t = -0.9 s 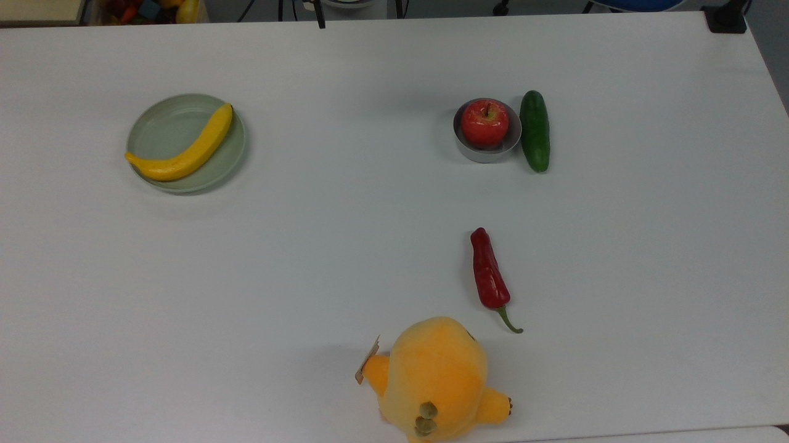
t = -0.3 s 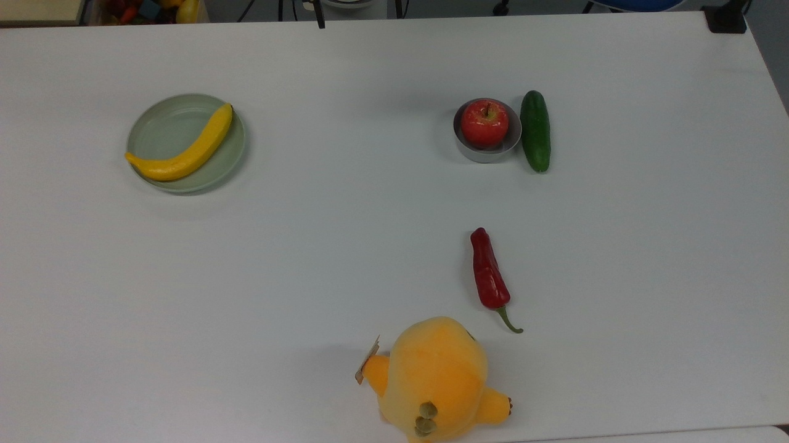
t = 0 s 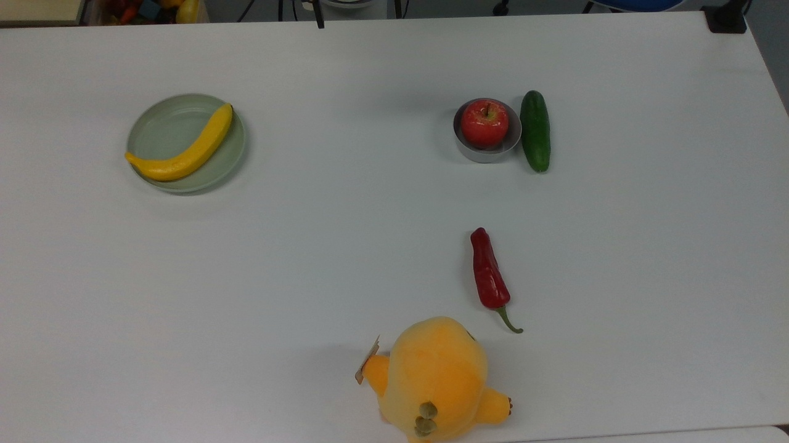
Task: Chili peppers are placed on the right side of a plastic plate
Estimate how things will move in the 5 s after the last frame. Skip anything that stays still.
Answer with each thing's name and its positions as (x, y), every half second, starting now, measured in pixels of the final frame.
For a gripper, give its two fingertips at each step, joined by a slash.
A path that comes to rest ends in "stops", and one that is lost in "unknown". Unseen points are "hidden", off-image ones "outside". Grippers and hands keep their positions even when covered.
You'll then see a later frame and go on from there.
red chili pepper: (491, 276) (491, 276) (491, 276) (491, 276) (491, 276) (491, 276) (491, 276) (491, 276) (489, 279) (488, 277) (433, 242)
gripper: (324, 25)/(394, 16) (323, 25)/(393, 16) (328, 67)/(398, 59) (387, 137)/(455, 129) (430, 201)/(493, 197) (449, 234)/(508, 230) (454, 257)/(510, 255) (460, 263)/(509, 260) (472, 268)/(493, 266) (472, 266)/(493, 265) (424, 230)/(447, 231)

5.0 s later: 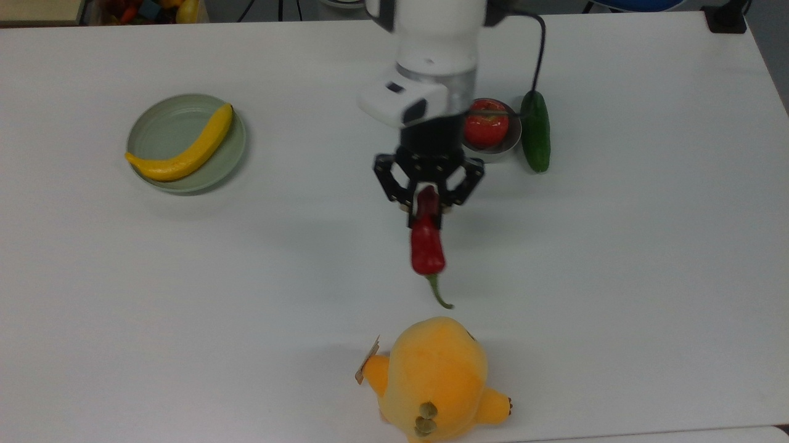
red chili pepper: (428, 239) (299, 193) (166, 151) (107, 139) (81, 149) (86, 155) (94, 158) stops
gripper: (417, 226)/(441, 228) (289, 174)/(315, 178) (157, 130)/(182, 133) (92, 123)/(114, 123) (71, 133)/(91, 134) (72, 139)/(91, 140) (69, 141)/(108, 143) (42, 128)/(96, 133) (27, 69)/(79, 78) outside outside

